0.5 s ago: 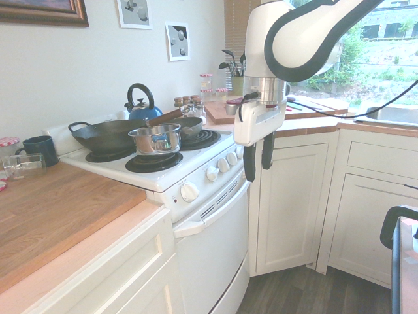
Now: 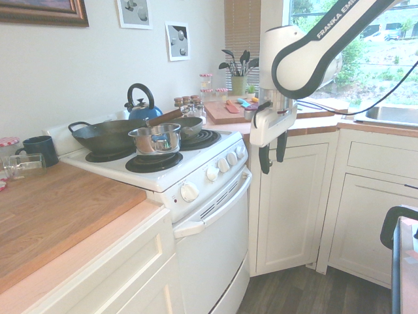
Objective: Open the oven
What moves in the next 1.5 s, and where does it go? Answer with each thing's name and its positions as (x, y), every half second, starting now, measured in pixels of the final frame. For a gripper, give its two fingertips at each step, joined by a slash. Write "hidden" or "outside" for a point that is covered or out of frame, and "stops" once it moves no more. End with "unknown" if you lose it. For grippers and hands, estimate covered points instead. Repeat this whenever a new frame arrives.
white robot gripper with black fingers: (266, 173)/(280, 161) (240, 186)/(254, 175) (226, 196)/(240, 185) (219, 202)/(233, 191)

